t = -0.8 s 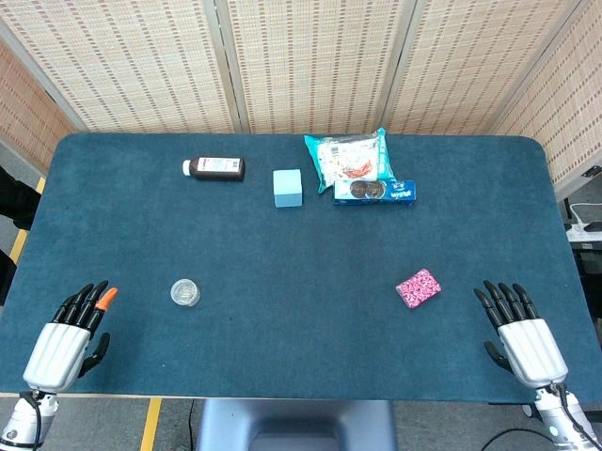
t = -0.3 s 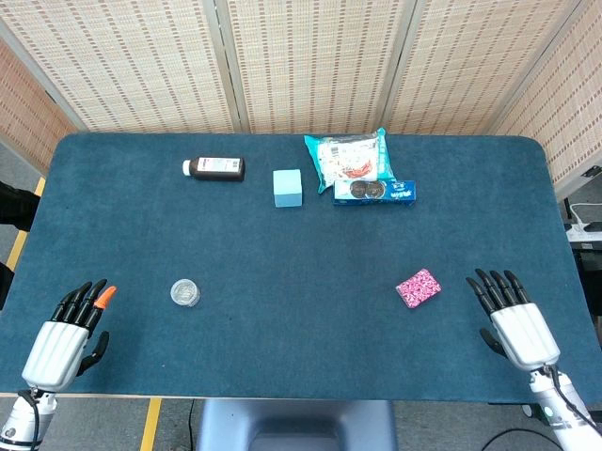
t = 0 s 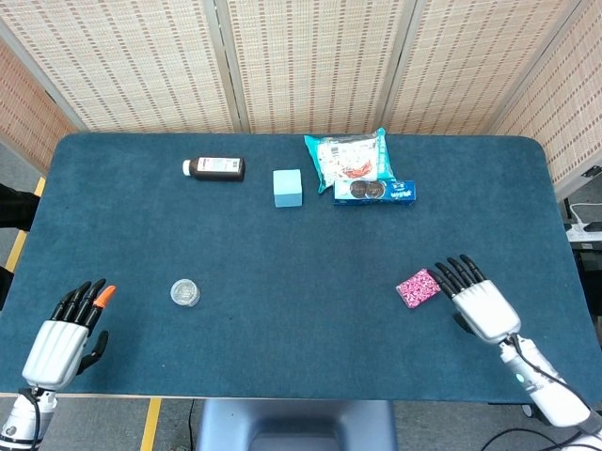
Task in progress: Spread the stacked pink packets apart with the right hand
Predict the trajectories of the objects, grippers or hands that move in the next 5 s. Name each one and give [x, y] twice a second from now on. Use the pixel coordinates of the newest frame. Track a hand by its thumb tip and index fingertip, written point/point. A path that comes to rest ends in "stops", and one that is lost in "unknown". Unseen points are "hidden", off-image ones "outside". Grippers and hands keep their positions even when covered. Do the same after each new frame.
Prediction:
pink patterned packet: [419, 288] [419, 288] [419, 288] [419, 288] [417, 290] [400, 307] [379, 331] stops
right robot hand: [455, 315]/[428, 270] [430, 300]/[410, 274] [425, 296]/[408, 275] [422, 292]/[407, 275] [418, 293]/[404, 276] [402, 309]/[386, 293] [380, 332]/[361, 314] [395, 320]/[372, 294] [427, 295]/[404, 264] [422, 293]/[406, 274] [420, 292]/[405, 277]

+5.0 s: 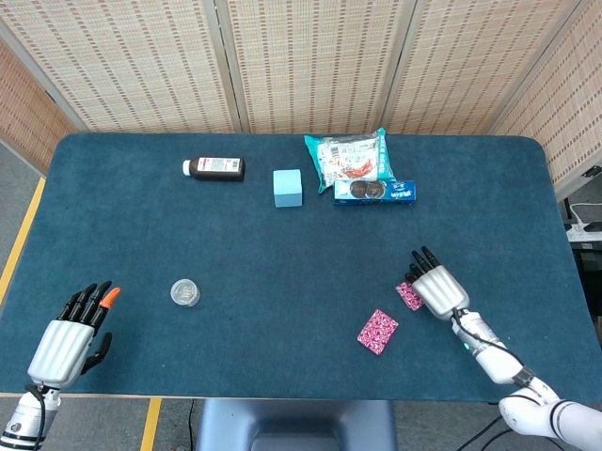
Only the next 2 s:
pink patterned packet: [419, 290] [418, 291] [415, 302] [416, 319] [428, 350]
right robot hand: [420, 292]/[405, 277] [419, 293]/[404, 277] [416, 303]/[400, 287] [417, 319]/[400, 302] [428, 349]/[411, 334]

